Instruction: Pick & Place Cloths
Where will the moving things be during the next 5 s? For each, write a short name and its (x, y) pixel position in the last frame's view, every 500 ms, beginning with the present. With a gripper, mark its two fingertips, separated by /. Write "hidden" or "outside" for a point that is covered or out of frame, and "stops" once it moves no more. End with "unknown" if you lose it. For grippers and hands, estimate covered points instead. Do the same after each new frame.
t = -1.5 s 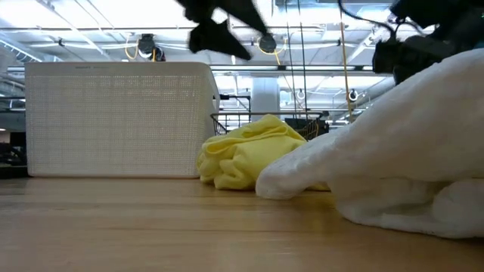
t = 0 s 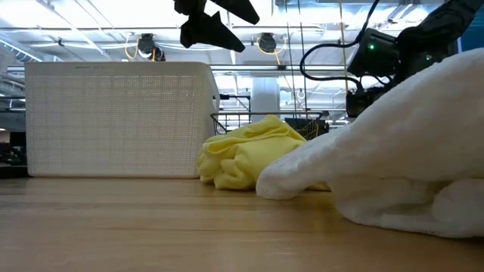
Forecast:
dark gray sock: hidden hidden (339, 79) (295, 59) (288, 40) (288, 29) (279, 22) hidden hidden hidden hidden
robot's left gripper: (241, 47)/(253, 20) (244, 44)/(257, 14) (253, 29)/outside outside outside outside outside outside outside outside outside
robot's right gripper: (368, 171)/(368, 171) (355, 126)/(355, 126) (322, 28)/(322, 28) outside outside outside outside outside outside outside outside

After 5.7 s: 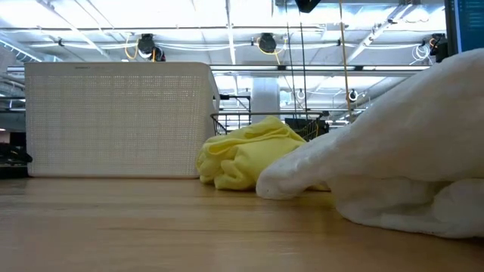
robot's right gripper: outside outside outside outside outside outside/(296, 3) (349, 98)/(342, 105) (339, 115)/(341, 122) (337, 158)/(341, 160) (334, 187)/(339, 186) (337, 173)/(338, 173)

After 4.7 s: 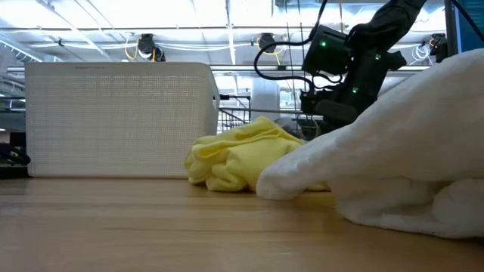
wire basket with clothes: (269, 144) (271, 147) (271, 147) (271, 147) (271, 147) (271, 147) (272, 145) (276, 144) (283, 144) (290, 144) (290, 144)
robot's right gripper: (338, 188)/(342, 187) (333, 156)/(333, 156) (335, 116)/(335, 116) (298, 88)/(298, 88) (298, 93)/(297, 93) (297, 111)/(295, 109) (296, 128)/(294, 126) (318, 141)/(318, 140) (321, 126)/(320, 125) (319, 122)/(315, 118) (326, 68)/(316, 70)

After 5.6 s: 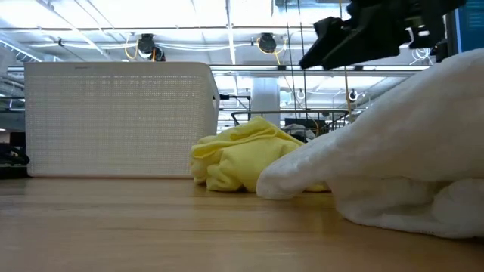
yellow cloth: (257, 157) (257, 158) (259, 160) (260, 161) (271, 152) (284, 92) (264, 9) (262, 1) (265, 1) (266, 1) hidden
robot's right gripper: (315, 67)/(297, 68) (305, 131)/(290, 126) (304, 188)/(293, 174) (314, 205)/(310, 199) (304, 164)/(303, 163) (286, 49)/(286, 50) outside outside outside outside outside

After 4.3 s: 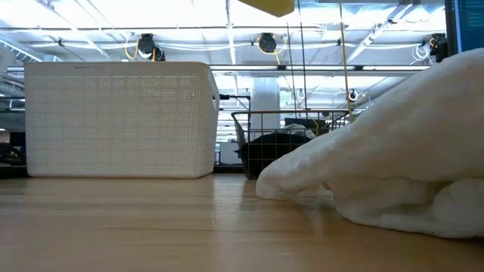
yellow cloth: (266, 1) hidden hidden (266, 0) (208, 2) (170, 13) (145, 53) hidden hidden hidden hidden
robot's left gripper: outside outside outside outside outside outside (158, 18)/(158, 18) (158, 68)/(158, 68) (163, 109)/(163, 109) (163, 124)/(163, 123) (159, 124)/(175, 116)
robot's right gripper: outside outside outside outside outside outside outside outside outside outside (285, 1)/(286, 8)

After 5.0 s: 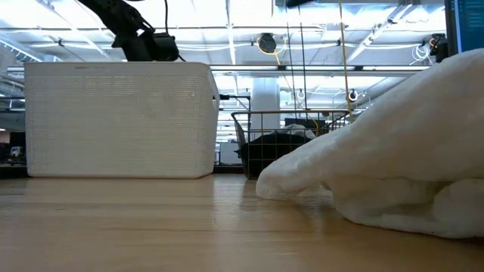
white towel: (405, 155) (405, 155) (405, 155) (404, 156) (399, 160) (394, 162) (397, 153) (388, 115) (325, 33) (322, 22) (288, 80)
robot's left gripper: (159, 124)/(175, 116) (165, 93)/(182, 77) (172, 14)/outside outside outside outside outside outside outside outside outside
robot's right gripper: (285, 1)/(286, 8) (383, 1)/(360, 33) (427, 21)/(389, 61) (429, 71)/(386, 102) (431, 194)/(388, 197) (398, 222)/(379, 217) (368, 150)/(367, 150) (361, 39)/(361, 40) outside outside outside

